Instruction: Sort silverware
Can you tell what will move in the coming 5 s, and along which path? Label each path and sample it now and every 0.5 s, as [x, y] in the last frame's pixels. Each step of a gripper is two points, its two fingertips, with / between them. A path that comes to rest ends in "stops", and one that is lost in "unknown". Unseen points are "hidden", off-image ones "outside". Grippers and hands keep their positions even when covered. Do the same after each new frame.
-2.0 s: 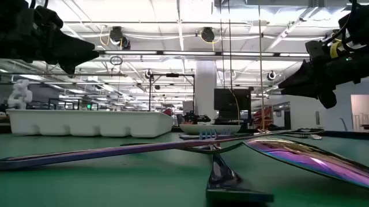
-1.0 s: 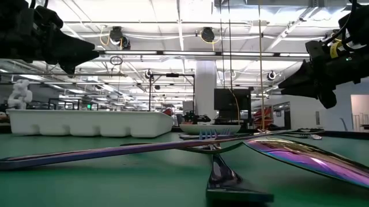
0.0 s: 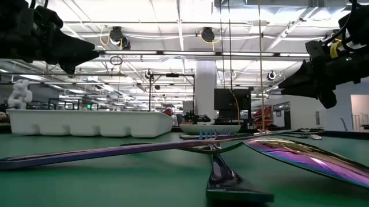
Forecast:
iridescent table knife: [144, 148] [144, 148] [144, 148] [144, 148] [144, 148] [144, 148] [144, 148] [144, 148] [144, 148] [146, 148] [149, 141]
robot's left gripper: [100, 56]/[95, 50] [100, 56]/[95, 50] [100, 55]/[95, 50] [99, 44]/[94, 34] [111, 17]/[104, 3] [143, 22]/[137, 6] [161, 16]/outside [157, 54]/[154, 33] [159, 145]/[162, 144] [155, 160]/[161, 162] [154, 177]/[155, 179]
robot's right gripper: [278, 86]/[281, 91] [278, 86]/[281, 91] [276, 76]/[278, 81] [274, 49]/[274, 55] [258, 12]/[257, 18] [237, 6]/[232, 14] outside/[248, 5] outside outside stops

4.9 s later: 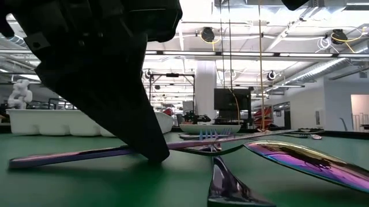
iridescent table knife: [150, 148] [145, 114] [137, 41] [96, 41] [82, 68] [76, 95] hidden hidden hidden hidden hidden
robot's left gripper: [153, 176]/[155, 180] [149, 102]/[148, 98] [141, 50]/[143, 48] [102, 53]/[103, 53] [86, 67]/[88, 66] [80, 103]/[83, 102] [81, 114]/[84, 113] [80, 124]/[83, 124] [76, 127]/[87, 125] [85, 84]/[96, 82] [126, 70]/[132, 65]
robot's right gripper: outside outside outside outside [267, 29]/[261, 34] [257, 74]/[254, 75] [257, 73]/[254, 74] [257, 73]/[253, 73] [256, 72]/[253, 73] [238, 57]/[235, 57] [247, 63]/[244, 66]

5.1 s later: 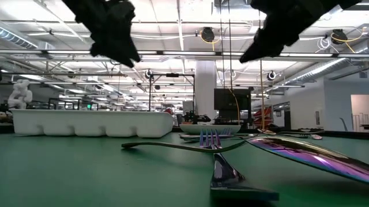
iridescent table knife: [216, 136] [216, 136] [216, 136] [216, 136] [216, 136] [216, 136] [215, 136] [214, 136] [215, 136] [217, 124] [220, 104]
robot's left gripper: [136, 66]/[141, 61] [184, 71]/[189, 63] [223, 112]/[233, 111] [221, 124]/[231, 124] [222, 131]/[231, 132] [220, 139]/[228, 142] [223, 141]/[227, 142] [223, 141]/[227, 142] [224, 141]/[228, 142] [227, 139]/[229, 140] [230, 127]/[232, 127]
robot's right gripper: [241, 54]/[239, 58] [234, 42]/[233, 47] [259, 46]/[258, 50] stops

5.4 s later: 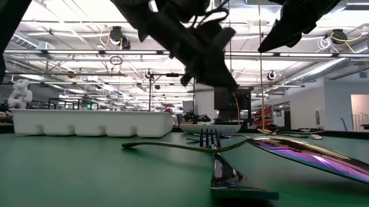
iridescent table knife: [222, 89] [174, 81] [130, 77] [107, 90] [89, 101] hidden hidden hidden hidden hidden hidden
robot's left gripper: [233, 88]/[235, 87] [188, 73]/[190, 72] [127, 82]/[130, 82] [98, 102]/[101, 101] [91, 105]/[94, 104] [86, 116]/[89, 115] [82, 116]/[92, 115] [91, 107]/[101, 107] [91, 101]/[98, 96] [68, 96]/[74, 87] [146, 56]/[149, 44]
robot's right gripper: [261, 47]/[259, 50] [262, 48]/[260, 52] [256, 41]/[254, 44] [252, 39]/[250, 42] [252, 41]/[250, 44] [251, 41]/[250, 44] [251, 41]/[249, 43] [251, 40]/[249, 43] [251, 40]/[249, 43] [251, 40]/[249, 43] [263, 56]/[262, 58]

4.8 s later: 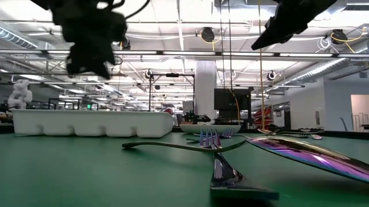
robot's left gripper: [114, 78]/[118, 65] [163, 34]/[163, 22] [160, 24]/[157, 12] [161, 23]/[157, 13] [162, 21]/[157, 12] [162, 20]/[157, 10] [163, 18]/[158, 9] [161, 23]/[155, 14] stops
robot's right gripper: [255, 46]/[253, 48] [283, 69]/[282, 72] outside outside outside outside outside outside outside outside outside

